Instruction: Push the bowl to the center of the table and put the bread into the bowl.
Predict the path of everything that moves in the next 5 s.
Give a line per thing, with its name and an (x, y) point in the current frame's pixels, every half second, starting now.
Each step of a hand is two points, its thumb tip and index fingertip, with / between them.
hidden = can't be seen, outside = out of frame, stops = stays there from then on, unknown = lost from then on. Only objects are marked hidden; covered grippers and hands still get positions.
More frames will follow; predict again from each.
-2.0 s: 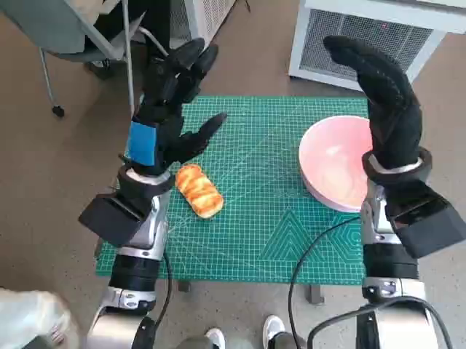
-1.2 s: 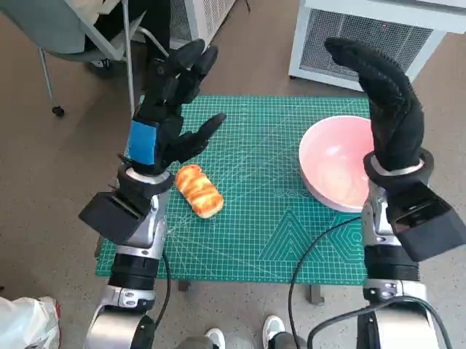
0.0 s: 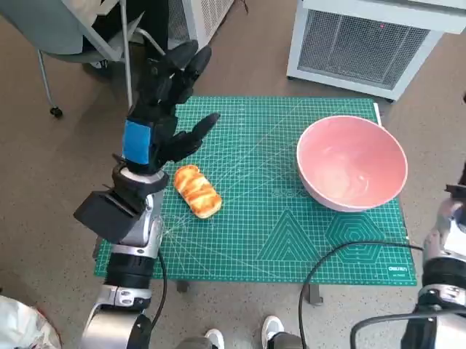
pink bowl: (352, 163) (352, 163) (352, 163) (348, 163) (324, 165) (308, 167) (293, 170) stops
hand on the left: (218, 115)/(210, 48) (216, 114)/(207, 47) (210, 113)/(201, 46) (200, 111)/(191, 44) (196, 114)/(183, 47) (189, 116)/(176, 51) (187, 119)/(172, 55) (185, 122)/(171, 60) (191, 147)/(185, 84) (187, 172)/(207, 121) (185, 188)/(217, 145)
hand on the right: outside (465, 135)/(447, 124) (461, 140)/(429, 134) (436, 140)/(402, 139) (405, 131)/(374, 132) (386, 123)/(356, 125) (372, 113)/(343, 115) (375, 108)/(345, 111) (402, 82)/(364, 75) (430, 97)/(349, 53) (437, 120)/(341, 62)

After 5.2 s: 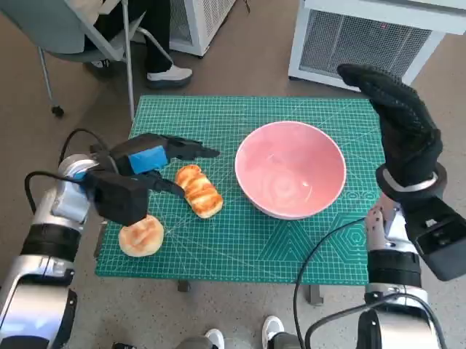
long striped bread: (199, 190) (199, 190) (200, 190) (202, 189) (198, 182) (192, 150) (208, 118) (240, 123) (274, 145) (276, 167) (290, 175)
hand on the left: (184, 193)/(219, 153) (187, 196)/(222, 163) (189, 199)/(225, 173) (193, 200)/(228, 178) (188, 193)/(222, 175) (181, 165)/(216, 142) (196, 139)/(232, 108) (226, 142)/(265, 114) (259, 159)/(298, 138) (250, 161)/(300, 139) (226, 160)/(274, 109)
hand on the right: (438, 131)/(339, 69) (440, 133)/(341, 69) (442, 134)/(343, 70) (441, 135)/(344, 70) (441, 133)/(344, 69) (442, 132)/(346, 68) (443, 134)/(347, 70) (444, 135)/(348, 72) (446, 137)/(349, 72) (449, 141)/(352, 75) (450, 141)/(353, 75)

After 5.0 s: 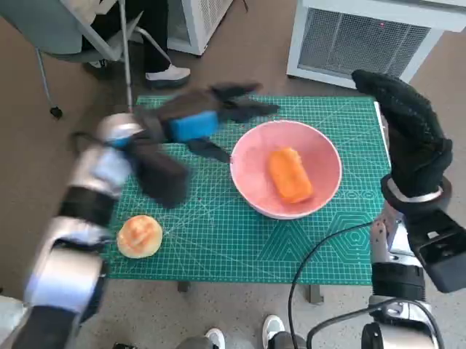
round bread bun: (142, 235) (142, 235) (142, 235) (142, 235) (142, 235) (143, 234) (142, 229) (144, 196) (184, 134) (256, 117) (268, 143)
hand on the left: (230, 159)/(278, 109) (169, 171)/(211, 118) (126, 211)/(166, 162) (120, 236)/(158, 188) (128, 248)/(166, 203) (132, 250)/(168, 213) (134, 247)/(166, 216) (136, 215)/(167, 184) (176, 155)/(209, 121) (246, 135)/(283, 108) (255, 158)/(292, 137)
hand on the right: (450, 141)/(353, 75) (447, 142)/(349, 75) (440, 142)/(343, 78) (439, 138)/(338, 80) (440, 136)/(338, 78) (440, 136)/(338, 78) (439, 135)/(337, 78) (436, 132)/(336, 76) (433, 128)/(334, 74) (435, 127)/(334, 73) (443, 129)/(342, 72)

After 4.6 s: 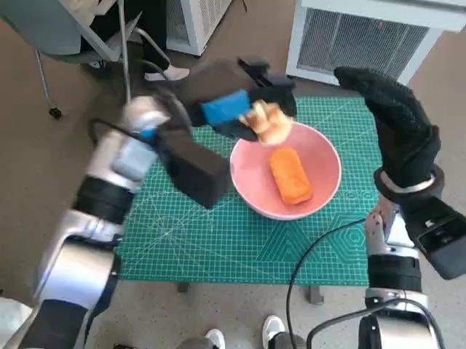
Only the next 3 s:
round bread bun: (267, 121) (268, 151) (261, 169) stops
hand on the left: (256, 138)/(293, 113) (255, 166)/(292, 145) (248, 161)/(297, 132) (258, 125)/(279, 60) (251, 104)/(248, 26) (240, 109)/(244, 30) (240, 110)/(239, 30)
hand on the right: (436, 127)/(335, 72) (445, 130)/(344, 72) (454, 130)/(352, 68) (462, 116)/(361, 54) (465, 91)/(363, 30) (444, 81)/(344, 25) (440, 71)/(341, 19)

